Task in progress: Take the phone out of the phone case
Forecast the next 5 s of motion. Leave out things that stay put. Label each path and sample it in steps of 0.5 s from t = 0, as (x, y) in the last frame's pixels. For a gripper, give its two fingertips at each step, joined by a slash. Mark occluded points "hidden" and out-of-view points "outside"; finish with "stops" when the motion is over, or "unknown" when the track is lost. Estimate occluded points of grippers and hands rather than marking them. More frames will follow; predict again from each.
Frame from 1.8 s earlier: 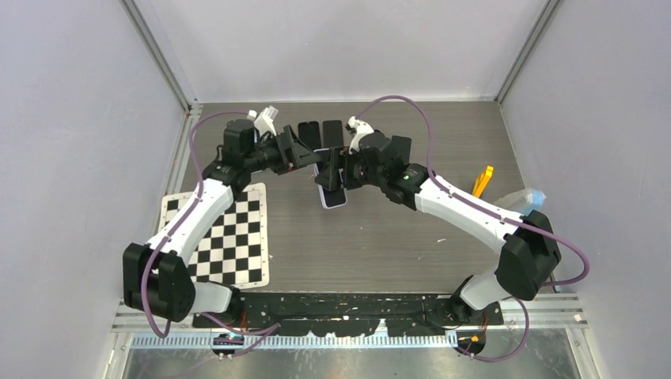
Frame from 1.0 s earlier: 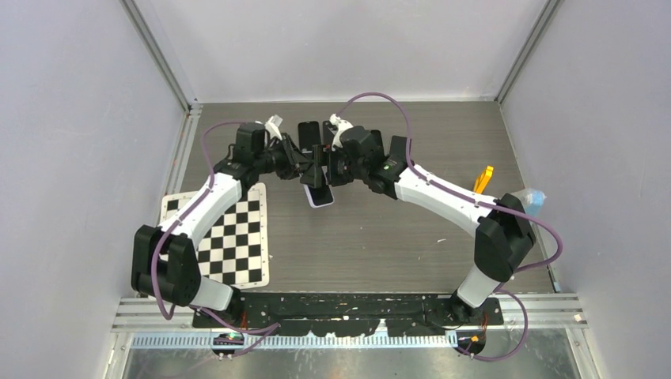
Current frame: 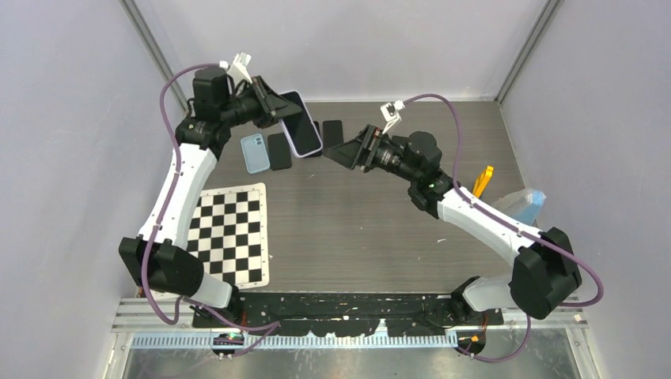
lavender phone case: (300, 124) (305, 106) (309, 100) (310, 99) (313, 107) (318, 117) (312, 116) stops
black phone with purple edge: (300, 124) (305, 106) (309, 100) (310, 99) (313, 107) (318, 116) (312, 115) stops
robot's left gripper: (298, 110)/(299, 108) (302, 86)/(303, 84) (306, 86)/(306, 83) (307, 87)/(308, 84) (310, 91)/(311, 88) (315, 103)/(315, 100) (311, 102)/(311, 99) (315, 103)/(315, 102) (315, 106)/(315, 106) (314, 99)/(314, 98) (315, 100)/(315, 98)
robot's right gripper: (326, 150)/(337, 151) (305, 157)/(309, 152) (308, 135)/(312, 134) (309, 132)/(310, 131) (312, 136)/(314, 135) (320, 147)/(321, 146) (339, 148)/(351, 141) (335, 143)/(339, 140) (336, 148)/(338, 147) (340, 137)/(340, 137) (361, 147)/(361, 147)

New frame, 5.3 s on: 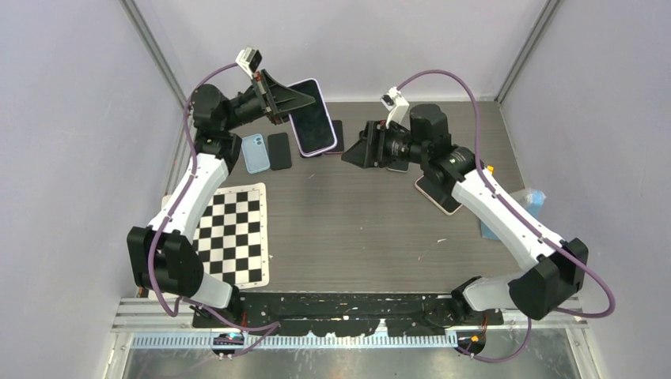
lavender phone case: (311, 117) (311, 126) (307, 134) (306, 142) (308, 152) (313, 154) (314, 153) (312, 147) (298, 130) stops
black phone with purple edge: (311, 117) (311, 126) (307, 134) (306, 142) (308, 152) (313, 154) (314, 152) (312, 146) (298, 129) stops
robot's left gripper: (314, 100)/(314, 98) (316, 109)/(315, 108) (315, 117)/(314, 116) (316, 127)/(316, 126) (321, 137)/(321, 135) (328, 140)/(328, 138) (331, 140)/(331, 137) (332, 135)/(332, 131) (312, 116)/(311, 113) stops
robot's right gripper: (344, 156)/(359, 153) (334, 157)/(337, 148) (326, 157)/(327, 155) (322, 172)/(322, 171) (320, 183)/(320, 180) (323, 186)/(323, 182) (323, 184)/(324, 180) (318, 178)/(319, 174) (309, 173)/(319, 159) (305, 144)/(310, 143) (303, 145)/(307, 144)

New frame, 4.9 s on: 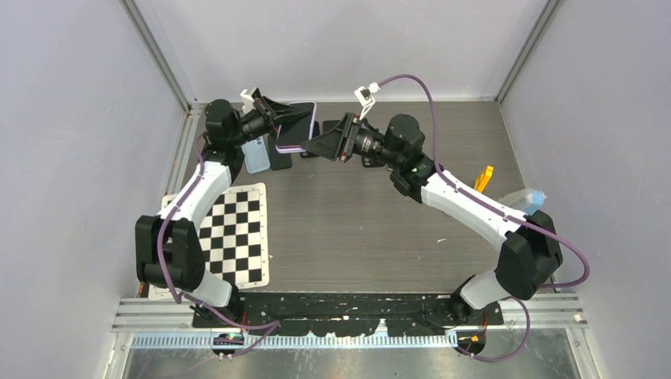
lavender phone case: (296, 128) (294, 126) (290, 124) (290, 120) (288, 116) (290, 120) (291, 125) stops
black phone with purple edge: (296, 126) (294, 124) (290, 123) (290, 118) (288, 114) (290, 118) (291, 124) stops
robot's left gripper: (309, 113)/(308, 109) (307, 111)/(307, 108) (301, 109)/(300, 106) (297, 105)/(295, 101) (299, 98)/(298, 95) (300, 104)/(298, 100) (299, 112)/(298, 108) stops
robot's right gripper: (303, 144)/(308, 143) (303, 143)/(305, 143) (305, 140)/(308, 139) (312, 147)/(315, 147) (330, 164)/(335, 165) (310, 150)/(312, 146) (299, 151)/(300, 148) (298, 147)/(302, 146) (297, 145)/(298, 145) (295, 140)/(297, 140) (296, 138)/(301, 143)

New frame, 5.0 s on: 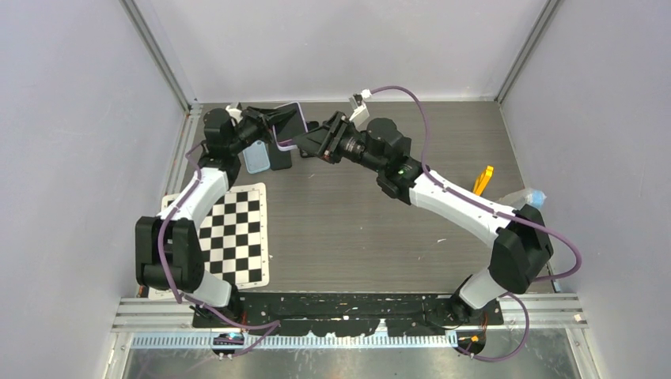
lavender phone case: (288, 126) (296, 130) (294, 129) (329, 105) (325, 108) (325, 102) (325, 102) (323, 108) (319, 117) (302, 143) (294, 192)
black phone with purple edge: (288, 124) (296, 128) (294, 127) (329, 104) (325, 106) (325, 100) (325, 99) (323, 105) (319, 113) (316, 130) (320, 183)
robot's left gripper: (296, 113)/(295, 109) (303, 115)/(303, 112) (305, 119)/(307, 104) (297, 129)/(301, 113) (301, 133)/(304, 126) (307, 133)/(311, 126) (307, 132)/(311, 123) (308, 130)/(311, 124) (311, 133)/(312, 133) (298, 156)/(299, 155) (287, 208)/(288, 207)
robot's right gripper: (296, 138)/(301, 142) (301, 133)/(304, 139) (301, 136)/(301, 137) (331, 118)/(331, 119) (329, 117)/(329, 118) (328, 111)/(328, 112) (328, 111)/(328, 112) (326, 113)/(326, 114) (321, 123)/(321, 125) (324, 141)/(324, 142) (329, 191)/(330, 191)

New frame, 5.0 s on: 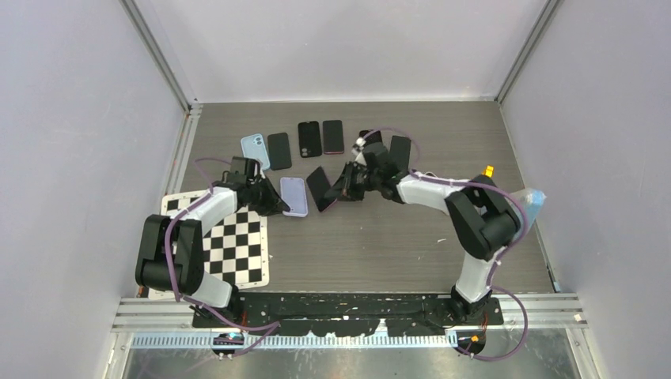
black phone with purple edge: (321, 188) (312, 195) (306, 193) (306, 197) stops
robot's left gripper: (286, 209)/(287, 208) (273, 218)/(285, 210) (267, 211)/(286, 200) (261, 209)/(283, 195) (258, 201)/(281, 187) (264, 191)/(288, 179) (270, 187)/(293, 176) stops
robot's right gripper: (327, 196)/(328, 197) (318, 204)/(320, 205) (313, 203)/(314, 203) (304, 205)/(317, 209) (310, 210)/(326, 211) (326, 186)/(353, 186) (431, 165)/(454, 178) (454, 184)/(460, 186) (459, 201)/(459, 201) (445, 195)/(461, 202) (426, 196)/(454, 204)

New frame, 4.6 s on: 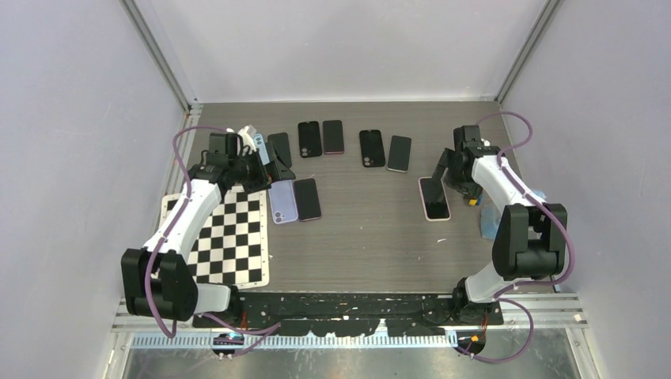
phone in pale pink case: (434, 198) (433, 197) (432, 197) (420, 200) (394, 208) (377, 213) (372, 211) (351, 197) (331, 183) (322, 179) (316, 170)
robot's left gripper: (271, 185)/(294, 175) (272, 186)/(294, 176) (272, 187)/(295, 176) (274, 186)/(296, 176) (276, 185)/(297, 174) (276, 185)/(297, 173) (276, 184)/(297, 173) (289, 178)/(308, 166) (312, 180)/(327, 171) (322, 176)/(324, 175) (318, 163)/(320, 162)
robot's right gripper: (439, 187)/(465, 198) (423, 198)/(451, 206) (421, 201)/(446, 204) (393, 199)/(418, 202) (367, 214)/(392, 215) (365, 216)/(391, 214) (366, 214)/(389, 212) (341, 194)/(362, 194) (320, 185)/(339, 184) (310, 186)/(330, 184) (320, 182)/(343, 178)

